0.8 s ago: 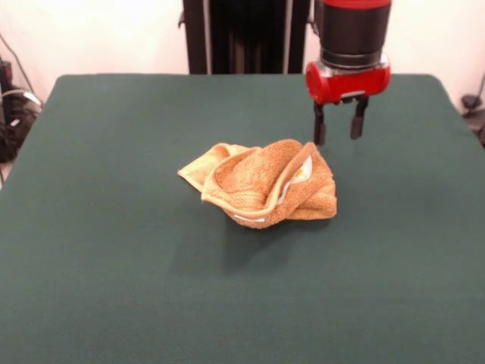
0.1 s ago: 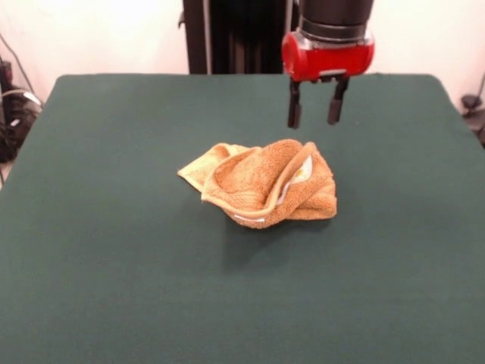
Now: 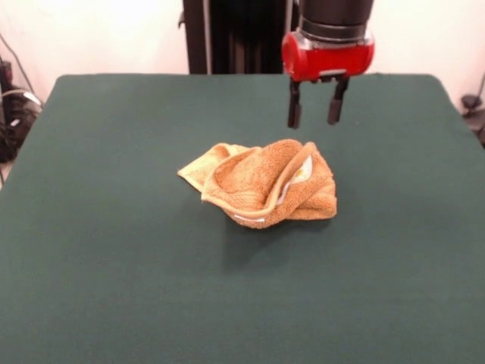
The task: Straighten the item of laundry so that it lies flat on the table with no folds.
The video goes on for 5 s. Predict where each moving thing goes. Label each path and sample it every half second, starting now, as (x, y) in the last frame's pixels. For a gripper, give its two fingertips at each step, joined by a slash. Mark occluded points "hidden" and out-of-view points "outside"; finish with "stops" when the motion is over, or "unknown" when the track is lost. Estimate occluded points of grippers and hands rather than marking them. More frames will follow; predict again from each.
orange towel: (265, 182) (265, 182) (262, 189) (258, 198) (258, 202) (258, 204) (258, 199) (270, 144) (283, 97) (300, 65) (329, 35)
gripper: (328, 123)/(300, 126) (309, 133)/(280, 135) (289, 170)/(259, 171) (278, 206)/(249, 205) (276, 211)/(256, 211) (269, 218)/(268, 218) (272, 205)/(271, 205) (289, 149)/(287, 149) (298, 93)/(296, 93) (305, 59)/(303, 59) (334, 31)/(333, 31)

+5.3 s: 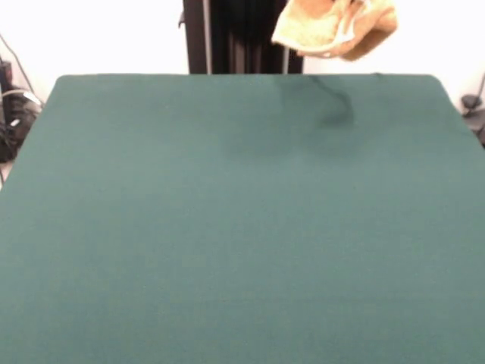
orange towel: (336, 18) (308, 44) (284, 105) (295, 122) (294, 123) (296, 125) (297, 126) (300, 128) stops
gripper: (344, 1)/(343, 1) (309, 41)/(308, 40) (282, 107)/(281, 107) (288, 138)/(287, 138) (290, 140)/(284, 141) (298, 142)/(275, 147) (298, 143)/(276, 147) (306, 143)/(283, 147) (316, 137)/(292, 140) (318, 132)/(293, 134) (326, 133)/(302, 135)

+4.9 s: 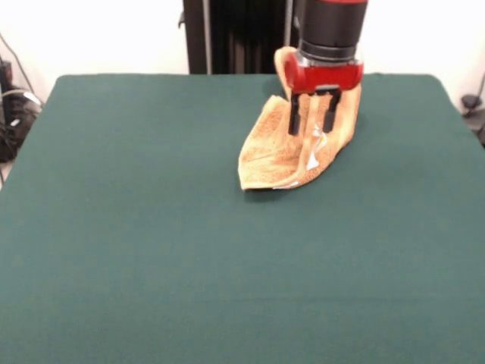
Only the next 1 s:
gripper: (324, 132)/(300, 133) (326, 123)/(302, 125) (316, 98)/(293, 99)

